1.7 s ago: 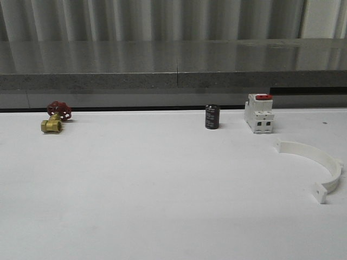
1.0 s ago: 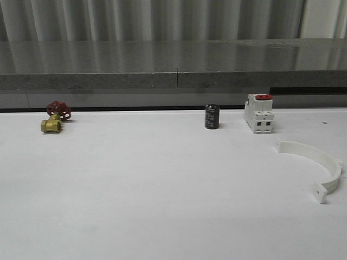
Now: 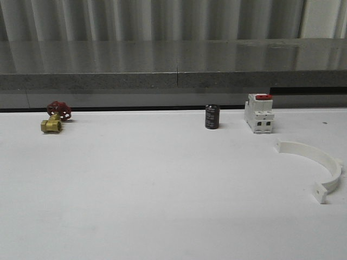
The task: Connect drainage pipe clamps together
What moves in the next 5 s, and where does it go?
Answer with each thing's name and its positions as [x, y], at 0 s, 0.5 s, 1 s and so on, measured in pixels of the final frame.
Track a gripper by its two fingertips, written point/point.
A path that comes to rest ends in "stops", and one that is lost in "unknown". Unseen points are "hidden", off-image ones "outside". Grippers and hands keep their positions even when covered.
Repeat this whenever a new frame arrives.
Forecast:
white half-ring pipe clamp: hidden hidden hidden hidden hidden hidden hidden hidden hidden [30, 110] [91, 139]
robot's left gripper: outside outside outside outside outside outside outside outside outside [2, 109]/[13, 108] [67, 140]/[76, 140]

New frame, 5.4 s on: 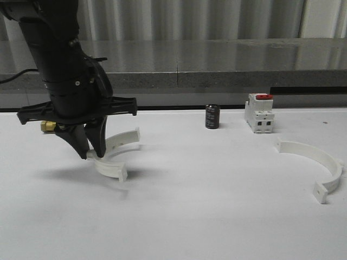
white half-ring pipe clamp: [113, 155] [113, 162] [115, 161] [114, 163] stops
robot's left gripper: [90, 156]/[99, 155] [91, 164]/[100, 164] [92, 162]/[102, 162] [77, 145]/[108, 146] [29, 37]/[63, 40] outside outside outside outside stops

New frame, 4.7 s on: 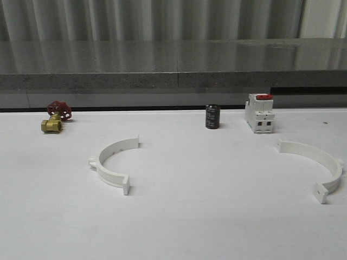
white half-ring pipe clamp: [311, 170] [311, 170] [311, 170] [311, 170] [308, 169] [269, 149] [229, 135] [183, 148] [165, 159] [157, 164] [154, 164]
robot's right gripper: outside outside [343, 146]/outside [324, 163]/outside [333, 171]/outside [335, 169]/outside [241, 132]/[253, 132] [193, 149]/[206, 148] [171, 153]/[183, 153] [170, 160]/[182, 160] [167, 161]/[179, 161]

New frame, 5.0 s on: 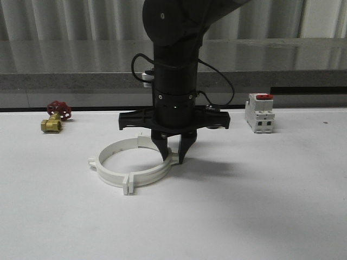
robot's right gripper: [167, 161]/[179, 161] [161, 162]/[182, 162] [151, 139]/[181, 138] [198, 72]/[228, 69] outside outside outside outside outside outside outside

